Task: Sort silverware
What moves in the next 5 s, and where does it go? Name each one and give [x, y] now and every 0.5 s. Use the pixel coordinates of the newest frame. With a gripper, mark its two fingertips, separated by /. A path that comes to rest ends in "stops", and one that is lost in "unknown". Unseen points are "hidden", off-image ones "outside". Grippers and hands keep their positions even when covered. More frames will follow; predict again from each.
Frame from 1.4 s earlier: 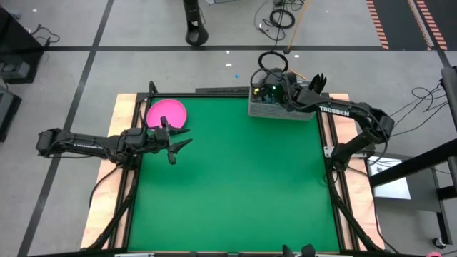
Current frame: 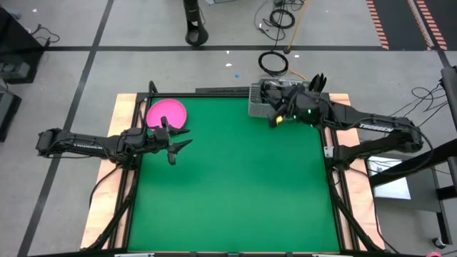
robot's left gripper: [190, 132]/[192, 140] [191, 135]/[192, 144] [196, 137]/[196, 145] [188, 136]/[189, 144] [175, 133]/[175, 141] [170, 133]/[170, 141] [173, 134]/[174, 142] [177, 136]/[177, 144] [179, 140]/[179, 148] stops
robot's right gripper: [267, 97]/[267, 97] [260, 128]/[260, 128] [251, 143]/[251, 143] [255, 143]/[255, 143] [273, 141]/[273, 141] [282, 143]/[282, 143] [283, 146]/[283, 146] [282, 151]/[282, 151] stops

